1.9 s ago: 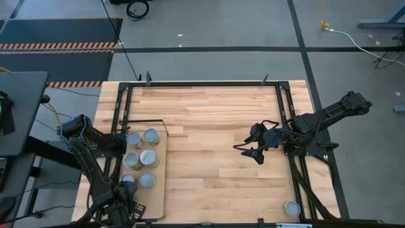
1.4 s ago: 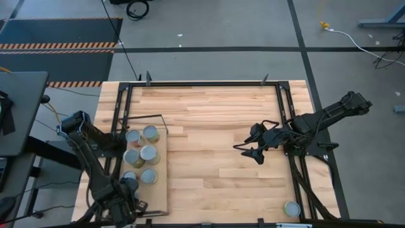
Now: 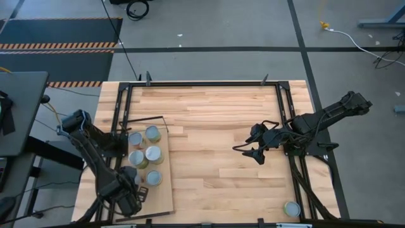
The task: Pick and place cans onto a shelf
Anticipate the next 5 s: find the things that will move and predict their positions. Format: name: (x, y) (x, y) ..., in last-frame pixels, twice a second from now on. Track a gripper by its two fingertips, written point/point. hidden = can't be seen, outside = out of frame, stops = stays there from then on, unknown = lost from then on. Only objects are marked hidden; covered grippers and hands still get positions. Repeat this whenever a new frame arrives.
robot's left gripper: (127, 190)/(131, 192) (134, 204)/(138, 205) (137, 204)/(141, 205) (137, 184)/(141, 184) (131, 180)/(135, 181) (135, 181)/(139, 182) (137, 182)/(140, 183) (143, 172)/(146, 173) (169, 149)/(170, 152) (175, 148)/(175, 152) (176, 145)/(176, 149)
robot's right gripper: (242, 154)/(246, 142) (243, 154)/(246, 142) (243, 154)/(246, 142) (243, 154)/(246, 142) (242, 153)/(246, 141) (241, 151)/(245, 139) (242, 151)/(245, 139) (242, 154)/(244, 139) (256, 198)/(255, 180) outside/(294, 215) outside/(291, 211)

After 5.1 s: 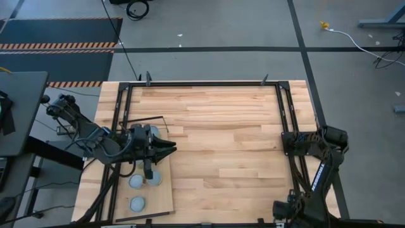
robot's left gripper: (176, 144)/(176, 148) (177, 138)/(179, 142) (161, 130)/(162, 134) (153, 130)/(153, 135) (147, 119)/(151, 122) (153, 125)/(158, 128) (160, 126)/(165, 131) (175, 133)/(179, 143) (196, 150)/(199, 162) (199, 161)/(200, 176) (198, 163)/(200, 177)
robot's right gripper: (290, 226)/(292, 208) (283, 218)/(294, 210) (278, 206)/(278, 206) (239, 175)/(239, 175) (211, 169)/(211, 169) (211, 172)/(210, 172) (214, 173)/(211, 172) (218, 182)/(212, 172) (239, 179)/(239, 163) (257, 157)/(259, 142) (266, 160)/(267, 140)

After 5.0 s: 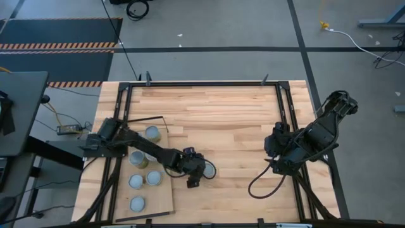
robot's left gripper: (198, 163)/(200, 177) (209, 166)/(210, 181) (215, 168)/(216, 183) (216, 170)/(217, 183) (182, 169)/(173, 180) (163, 191)/(149, 194) (163, 201)/(149, 204) (166, 201)/(153, 207) (166, 204)/(153, 209) (170, 200)/(156, 207) (168, 200)/(154, 207)
robot's right gripper: (266, 160)/(267, 140) (258, 160)/(260, 142) (235, 167)/(237, 151) (234, 168)/(237, 152) (232, 167)/(235, 151) (220, 170)/(223, 154) (220, 174)/(225, 160) (221, 178)/(226, 164) stops

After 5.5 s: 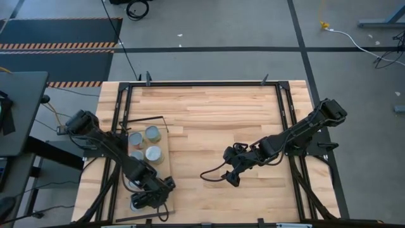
robot's left gripper: (168, 197)/(151, 206) (165, 196)/(148, 205) (167, 198)/(150, 207) (162, 180)/(148, 192) (185, 115)/(184, 126) (189, 77)/(189, 78) (175, 75)/(176, 75) (159, 87)/(159, 87) (157, 108)/(157, 108) (148, 112)/(148, 113) (143, 127)/(142, 128)
robot's right gripper: (222, 177)/(226, 164) (222, 178)/(226, 164) (222, 177)/(226, 163) (218, 173)/(221, 160) (208, 132)/(208, 125) (226, 102)/(226, 102) (251, 105)/(251, 104) (251, 110)/(251, 109) (259, 111)/(259, 111) (263, 125)/(262, 125) (273, 126)/(273, 125)

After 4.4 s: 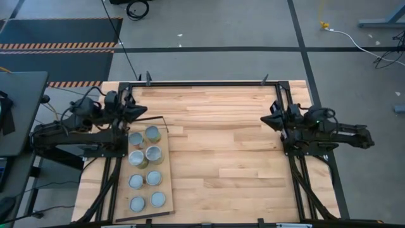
robot's left gripper: (148, 108)/(148, 109) (142, 127)/(141, 128) (144, 131)/(144, 132) (142, 147)/(141, 148) (132, 149)/(131, 150) (140, 131)/(139, 132) (141, 134)/(140, 135) (153, 134)/(153, 135) (148, 138)/(148, 139) (143, 153)/(143, 155) (136, 164)/(135, 165)
robot's right gripper: (261, 119)/(260, 118) (271, 128)/(271, 127) (271, 128)/(271, 127) (265, 129)/(265, 128) (258, 132)/(258, 132) (261, 140)/(261, 140) stops

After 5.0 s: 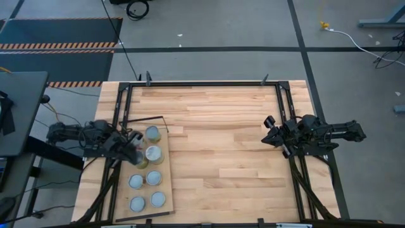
robot's left gripper: (136, 164)/(135, 165) (144, 162)/(143, 163) (143, 163)/(143, 164) (144, 162)/(143, 163) (150, 155)/(150, 156) (155, 145)/(154, 146) (157, 137)/(157, 138) stops
robot's right gripper: (261, 141)/(261, 140) (261, 141)/(261, 141) (256, 140)/(255, 140) (252, 135)/(252, 134) stops

